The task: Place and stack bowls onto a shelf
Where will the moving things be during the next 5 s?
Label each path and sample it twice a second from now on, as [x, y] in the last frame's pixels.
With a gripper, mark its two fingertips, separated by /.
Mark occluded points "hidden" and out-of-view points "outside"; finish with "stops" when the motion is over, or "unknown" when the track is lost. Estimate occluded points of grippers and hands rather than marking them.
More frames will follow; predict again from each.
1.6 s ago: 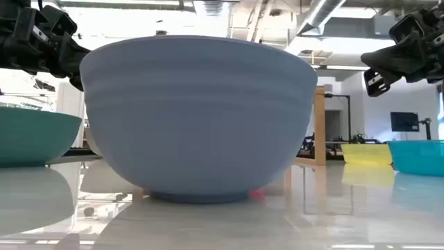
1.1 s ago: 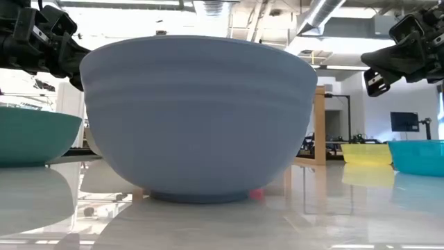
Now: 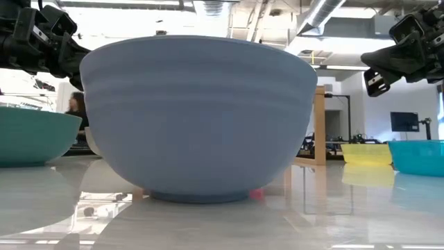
robot's left gripper: [113, 64]/[113, 64] [113, 64]/[113, 64] [118, 68]/[118, 68] [120, 57]/[120, 57] [128, 28]/[128, 28] [110, 57]/[122, 54] [111, 93]/[123, 91] [112, 91]/[124, 89] [114, 91]/[125, 89] [128, 86]/[138, 83] [128, 86]/[138, 83]
robot's right gripper: [363, 61]/[361, 62] [363, 61]/[361, 62] [363, 61]/[361, 62] [350, 51]/[348, 53] [340, 59]/[339, 62] [335, 49]/[337, 64] [322, 39]/[326, 55] [324, 67]/[335, 77] [346, 114]/[362, 119] [375, 137]/[392, 137] [387, 154]/[398, 153]

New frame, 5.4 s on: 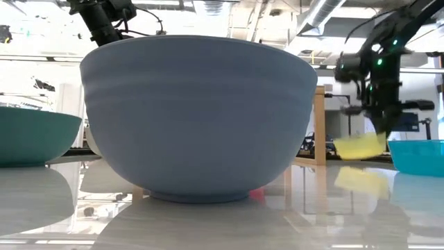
yellow translucent bowl: [360, 147] [326, 81] hidden hidden hidden hidden hidden hidden hidden hidden hidden
robot's left gripper: [128, 87]/[138, 84] [139, 83]/[148, 79] [145, 80]/[153, 75] [148, 78]/[156, 73] [154, 72]/[160, 66] [163, 44]/[170, 30] [207, 20]/[218, 4] [192, 80]/[206, 75] [190, 127]/[202, 126] [189, 149]/[194, 149] [210, 116]/[210, 116]
robot's right gripper: [381, 139]/[381, 139] [345, 82]/[345, 82] [302, 76]/[302, 77] [290, 85]/[293, 85] [293, 66]/[300, 69] [308, 24]/[317, 31] [333, 7]/[339, 16] [352, 11]/[358, 21] [359, 20]/[365, 31] [357, 20]/[364, 30] [355, 18]/[361, 29]

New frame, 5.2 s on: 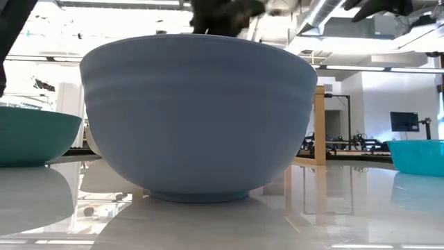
pink translucent bowl: hidden [267, 22] [269, 9] [266, 10] [275, 17] [278, 35] [282, 55] hidden hidden hidden hidden
robot's left gripper: [225, 75]/[225, 75] [242, 22]/[242, 22] outside outside outside outside [208, 19]/[221, 17] [205, 23]/[217, 22] stops
robot's right gripper: [345, 11]/[352, 22] outside outside [278, 12]/[283, 10] [282, 15]/[282, 15] [285, 44]/[285, 44] [289, 63]/[290, 63] [278, 74]/[281, 75] [282, 60]/[289, 63] [287, 74]/[292, 76] [274, 40]/[277, 46]

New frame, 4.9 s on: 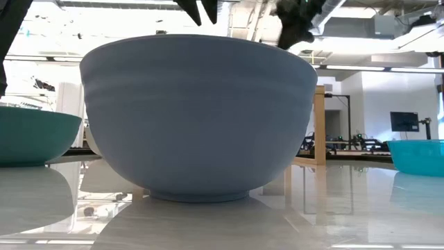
turquoise translucent bowl: [428, 158] [428, 158] [428, 158] [428, 158] [428, 158] [428, 158] [428, 158] [428, 158] [428, 158] [428, 158] [416, 156]
robot's left gripper: [202, 25]/[215, 23] [199, 24]/[211, 22] [199, 23]/[212, 22] [199, 23]/[213, 21] [202, 17]/[215, 15] [223, 36]/[236, 30] [236, 10]/outside [245, 17]/[261, 4] [253, 15]/outside [279, 21]/[296, 4] [279, 22]/[295, 6]
robot's right gripper: [277, 47]/[281, 51] [281, 49]/[281, 49] [286, 62]/[286, 63] [286, 56]/[286, 57] [298, 18]/[298, 19] [329, 27]/[329, 33] [347, 28]/[346, 34] [388, 61]/[388, 65] outside [428, 126]/[433, 127] [422, 155]/[427, 153]

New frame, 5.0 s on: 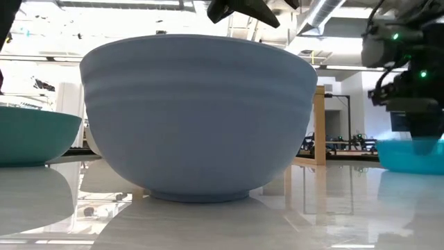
turquoise translucent bowl: [416, 156] [378, 125] [318, 62] [290, 34] [284, 24] [283, 19] [275, 14] [264, 32] [267, 46] hidden hidden
robot's left gripper: [279, 22]/[295, 6] [267, 36]/[282, 23] [266, 33]/[281, 22] [254, 25]/[268, 19] [256, 20]/[262, 18] [260, 17]/[260, 17] [259, 14]/[259, 14] [250, 41]/[250, 41] [254, 60]/[254, 60] [253, 67]/[256, 66] [252, 57]/[264, 48]
robot's right gripper: [422, 155]/[427, 153] [387, 134]/[388, 134] [326, 64]/[327, 64] [301, 33]/[302, 33] [299, 23]/[301, 23] [302, 12]/[305, 13] outside outside outside outside outside

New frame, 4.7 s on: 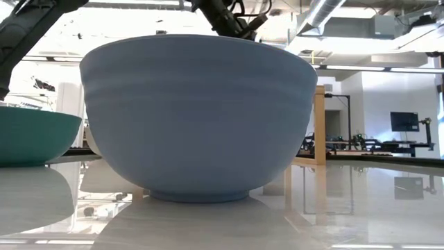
lime green translucent bowl: hidden hidden hidden hidden hidden hidden hidden hidden [443, 87] [355, 55] [284, 44]
robot's left gripper: [250, 69]/[258, 64] [251, 43]/[263, 34] [236, 27]/[246, 22] [218, 30]/[227, 25] [197, 26]/[205, 19] [191, 29]/[199, 23] [189, 31]/[196, 26] [189, 30]/[196, 24] [193, 28]/[199, 22] [195, 26]/[203, 19] [200, 23]/[210, 16]
robot's right gripper: outside outside outside/[436, 68] outside outside outside outside outside outside [344, 59]/[344, 59] [296, 40]/[297, 40]

